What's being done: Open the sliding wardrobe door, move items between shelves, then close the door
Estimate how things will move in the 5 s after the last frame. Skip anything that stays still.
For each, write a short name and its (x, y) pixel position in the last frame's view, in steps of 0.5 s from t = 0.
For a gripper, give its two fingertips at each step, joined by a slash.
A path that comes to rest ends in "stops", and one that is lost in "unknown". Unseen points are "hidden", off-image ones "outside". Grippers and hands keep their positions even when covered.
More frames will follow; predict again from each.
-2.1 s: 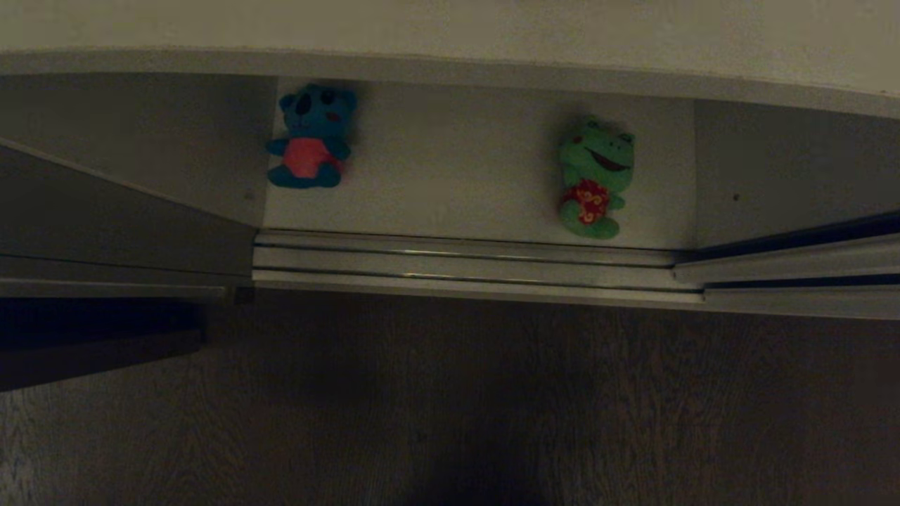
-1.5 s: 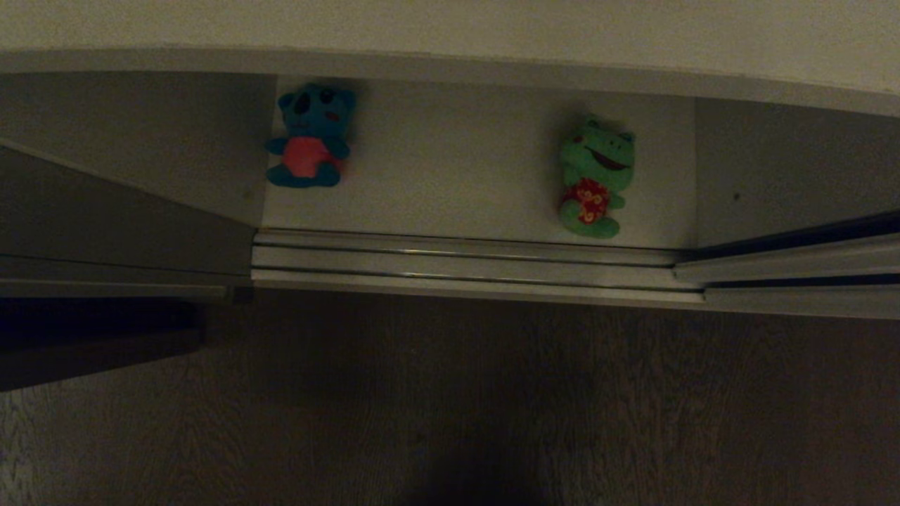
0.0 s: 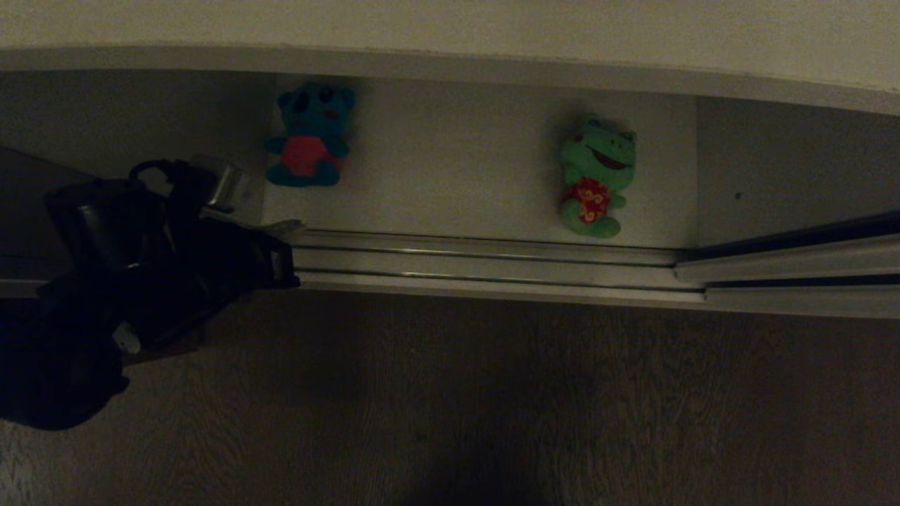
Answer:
blue plush bear with pink shirt: (312, 136) (312, 134) (312, 134) (312, 132) (311, 127) (324, 129) (327, 127) (332, 166) (303, 239) (257, 321) (204, 397)
robot's left gripper: (297, 221)/(301, 223) (296, 187)/(336, 201) (305, 165)/(357, 187) (304, 140)/(362, 165) (307, 144)/(361, 167) (328, 155)/(342, 161) (332, 149)/(334, 150) (333, 169)/(335, 170) (313, 219)/(315, 219) (260, 308)/(262, 308) (149, 418)/(152, 419)

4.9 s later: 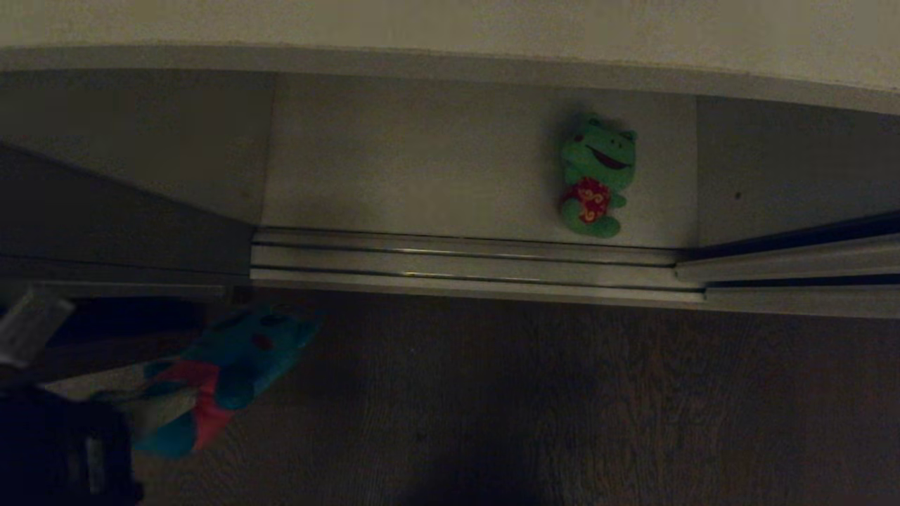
blue plush bear with pink shirt: (222, 381) (155, 442) (87, 503) (111, 494) stops
green plush frog with red shirt: (595, 177) (595, 177) (595, 177) (595, 177) (595, 177) (593, 181) (582, 200) (570, 226) (562, 248) (554, 271) (548, 291)
robot's left gripper: (188, 385)/(191, 386) outside outside outside stops

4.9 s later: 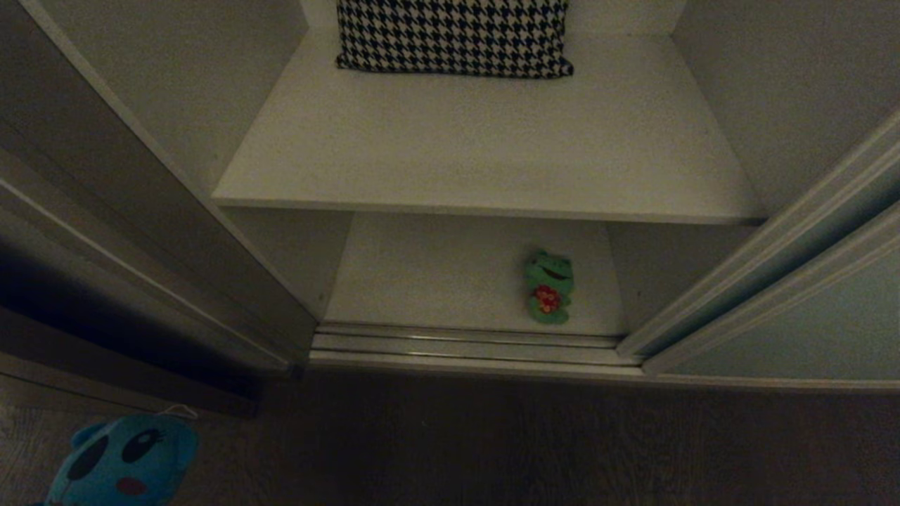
blue plush bear with pink shirt: (111, 492) (109, 492) (100, 386) (90, 253) (95, 136) (199, 125) (290, 115) (306, 116) (316, 124) (327, 132) (332, 137)
green plush frog with red shirt: (548, 287) (545, 302) stops
robot's left gripper: outside outside outside outside (29, 43)/(32, 42) (221, 38)/(224, 38) (289, 74)/(291, 74) (301, 78)/(303, 78) (303, 84)/(311, 84) (290, 81)/(332, 83) (253, 25)/(290, 23)

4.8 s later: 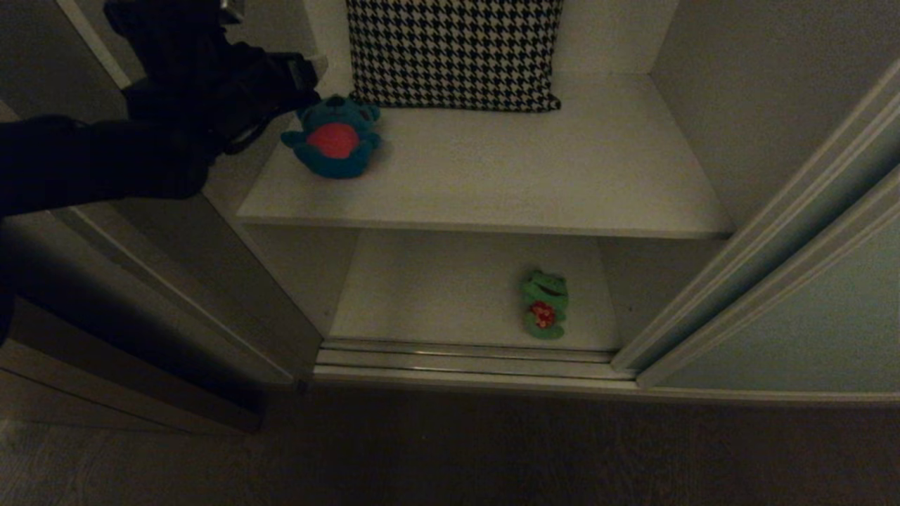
blue plush bear with pink shirt: (333, 136) (330, 137) (327, 139) (326, 139) (326, 139) (326, 139) (326, 139) (326, 139) (346, 140) (399, 142) (456, 141)
green plush frog with red shirt: (544, 305) (544, 305) (544, 305) (544, 305) (544, 305) (544, 305) (544, 305) (544, 305) (556, 306) (589, 305) (624, 304)
robot's left gripper: (271, 54)/(320, 53) (204, 23)/(205, 23) (73, 380)/(75, 381) outside outside stops

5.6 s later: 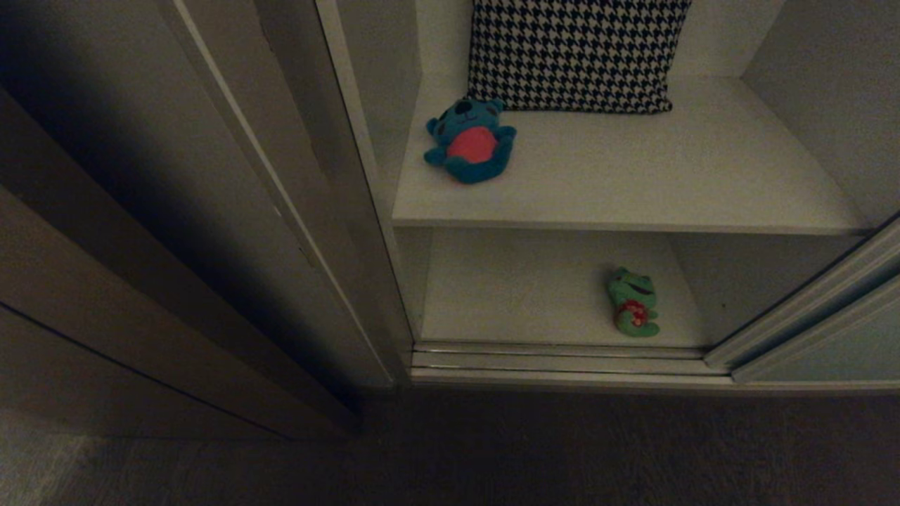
blue plush bear with pink shirt: (470, 141) (470, 141) (470, 141) (470, 141) (470, 138) (471, 132) (471, 126) (474, 85) (478, 34) (475, 5) hidden
green plush frog with red shirt: (633, 304) (633, 304) (633, 304) (633, 304) (633, 302) (635, 298) (637, 294) (648, 273) (662, 250) (681, 226) (705, 201)

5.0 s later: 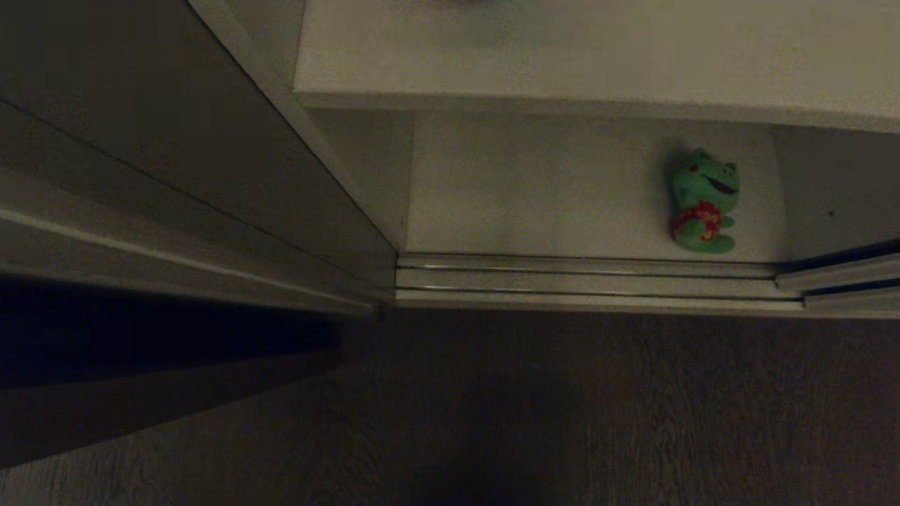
green plush frog with red shirt: (705, 201) (732, 177) (737, 173) (737, 173) (737, 173) (737, 173) (737, 173) (732, 172) (725, 170) (727, 170) (732, 171)
robot's right gripper: outside outside outside outside (887, 389)/(889, 389) (792, 341)/(793, 341) (776, 245)/(778, 245) (743, 210)/(790, 205) (693, 206)/(752, 198) (699, 204)/(765, 196) (694, 202)/(761, 196)

